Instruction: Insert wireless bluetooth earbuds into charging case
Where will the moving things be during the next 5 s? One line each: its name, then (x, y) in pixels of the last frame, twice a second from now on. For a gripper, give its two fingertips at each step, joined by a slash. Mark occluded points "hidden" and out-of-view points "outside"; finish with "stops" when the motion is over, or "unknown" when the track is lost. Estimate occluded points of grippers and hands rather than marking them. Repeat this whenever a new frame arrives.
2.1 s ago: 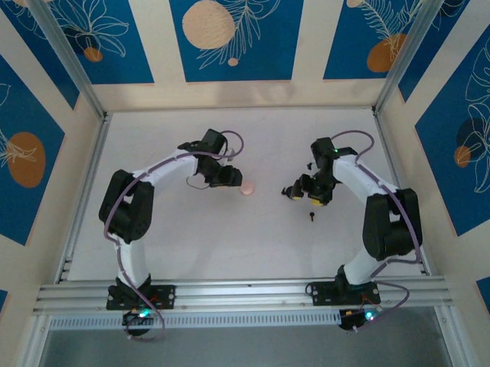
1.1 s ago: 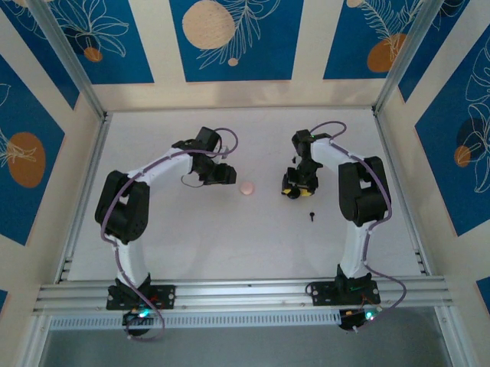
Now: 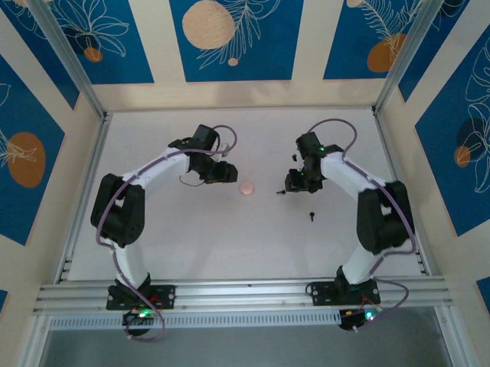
robot's left gripper: (224, 180)/(235, 179) (230, 176)/(240, 176) (239, 173)/(247, 173) (242, 174)/(248, 173) (245, 177)/(251, 177) (246, 181)/(251, 181) (247, 181)/(249, 181) (245, 186)/(246, 188) (250, 184)/(249, 187) (251, 180)/(250, 183) (252, 179)/(251, 189)
robot's right gripper: (297, 188)/(307, 187) (280, 185)/(290, 181) (261, 188)/(269, 180) (254, 187)/(261, 178) (252, 182)/(260, 173) (251, 180)/(259, 171) (257, 184)/(268, 170) (268, 186)/(275, 173) (257, 185)/(259, 174) (255, 179)/(255, 174) (255, 179)/(255, 176)

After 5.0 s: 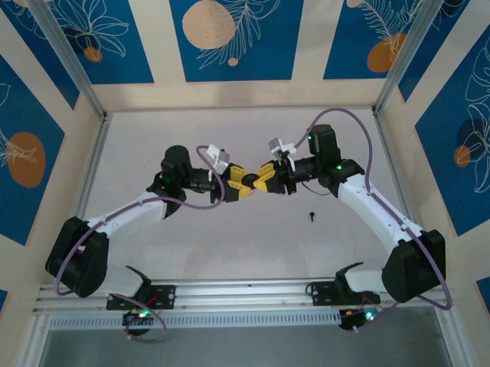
black earbud charging case: (250, 181) (250, 182) (250, 182) (249, 184) (248, 186) (247, 188) (247, 190) (247, 192) (252, 192) (258, 192) (263, 192)
black wireless earbud: (312, 216) (312, 216) (312, 216) (312, 216) (312, 216) (312, 216) (312, 216) (312, 216) (307, 209) (302, 202) (298, 194)
robot's left gripper: (252, 179)/(251, 189) (254, 184)/(252, 195) (254, 183)/(253, 188) (253, 189)/(253, 192) (250, 191)/(251, 195) (249, 194)/(249, 198) (248, 195)/(249, 199) (248, 197)/(248, 201) (247, 198)/(248, 202) (255, 199)/(256, 202) (264, 196)/(265, 199)
robot's right gripper: (254, 179)/(254, 176) (253, 180)/(253, 177) (254, 180)/(254, 176) (257, 172)/(259, 165) (268, 164)/(273, 160) (302, 194)/(310, 195) (314, 212)/(322, 214) (315, 213)/(321, 214) (317, 214)/(321, 214) (311, 200)/(315, 201) (302, 187)/(305, 189)

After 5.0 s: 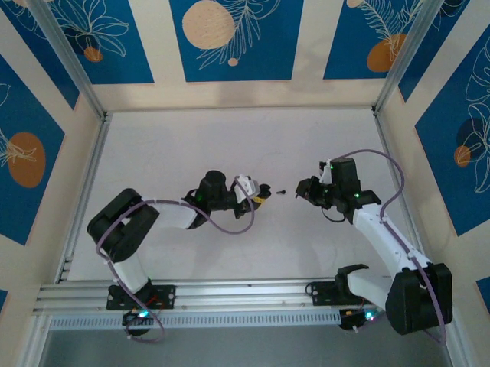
black earbud charging case: (263, 192) (267, 192) (268, 189) (268, 187) (268, 185) (267, 183) (267, 182) (260, 184) (254, 185) (251, 185) (250, 184)
black wireless earbud: (298, 194) (285, 189) (278, 188) (274, 187) (271, 186) hidden hidden hidden hidden hidden hidden
robot's left gripper: (264, 195)/(265, 199) (267, 196)/(269, 200) (268, 193)/(269, 197) (269, 190)/(270, 194) (269, 189)/(271, 192) (269, 186)/(271, 190) (268, 186)/(270, 189) (260, 188)/(262, 191) (253, 188)/(256, 191) (250, 188)/(253, 191) (249, 187)/(252, 191)
robot's right gripper: (303, 187)/(306, 189) (290, 180)/(293, 182) (285, 177)/(287, 179) (281, 176)/(284, 178) (280, 176)/(282, 177) (276, 177)/(280, 179) (276, 175)/(287, 179) (287, 178)/(297, 182) (282, 192)/(292, 196) (279, 190)/(288, 193) (278, 183)/(288, 185)

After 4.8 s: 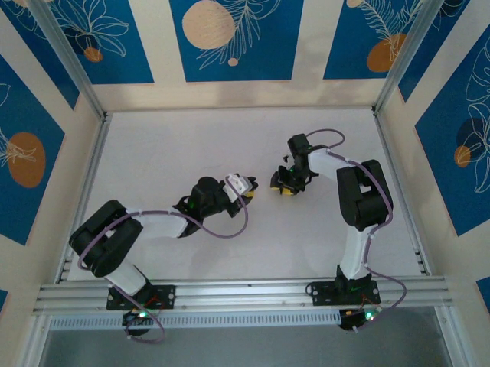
black wireless earbud: (281, 190) (281, 188) (283, 190) (288, 207) (288, 207) (288, 207) (288, 207) (288, 207) (288, 206) hidden hidden
robot's left gripper: (249, 187)/(252, 191) (248, 186)/(251, 190) (247, 187)/(249, 190) (245, 188)/(248, 192) (245, 187)/(248, 191) (245, 187)/(248, 191) (245, 187)/(248, 191) (245, 188)/(248, 191) (246, 188)/(249, 192) (252, 195)/(254, 198) (261, 193)/(263, 196)
robot's right gripper: (279, 187)/(288, 190) (281, 180)/(291, 181) (281, 190)/(290, 186) (282, 190)/(290, 185) (294, 192)/(305, 192) (291, 202)/(301, 205) (291, 205)/(299, 207) (291, 206)/(298, 207) (294, 204)/(297, 204) (294, 195)/(297, 196) (282, 189)/(286, 189)

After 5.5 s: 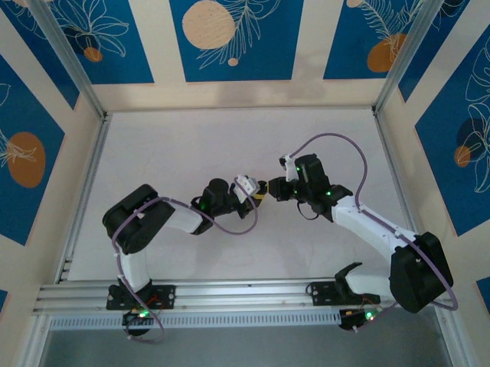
robot's right gripper: (275, 181)/(278, 181) (272, 182)/(276, 182) (271, 180)/(275, 180) (270, 179)/(273, 179) (269, 180)/(273, 179) (269, 181)/(272, 180) (269, 183)/(275, 181) (267, 180)/(281, 174) (277, 172)/(287, 170) (274, 179)/(279, 179) (271, 177)/(274, 177)

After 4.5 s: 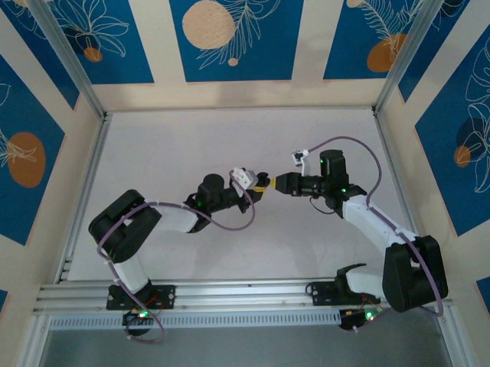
black earbud charging case: (263, 180) (263, 179) (262, 179) (261, 180) (261, 180) (265, 183) (270, 187) (271, 185) (276, 176) hidden hidden
robot's left gripper: (264, 184)/(266, 187) (264, 183)/(266, 186) (264, 183)/(266, 186) (262, 183)/(265, 187) (263, 183)/(265, 187) (266, 186)/(268, 190) (272, 190)/(273, 194) (272, 188)/(273, 192) (278, 178)/(281, 180) (277, 187)/(280, 188) (263, 193)/(272, 194)
robot's right gripper: (275, 179)/(279, 180) (271, 177)/(274, 177) (270, 177)/(272, 177) (267, 179)/(269, 179) (265, 178)/(267, 178) (279, 168)/(284, 167) (273, 176)/(279, 176) (276, 175)/(280, 172) (300, 178)/(307, 181) (306, 185)/(313, 190) (306, 188)/(314, 192)

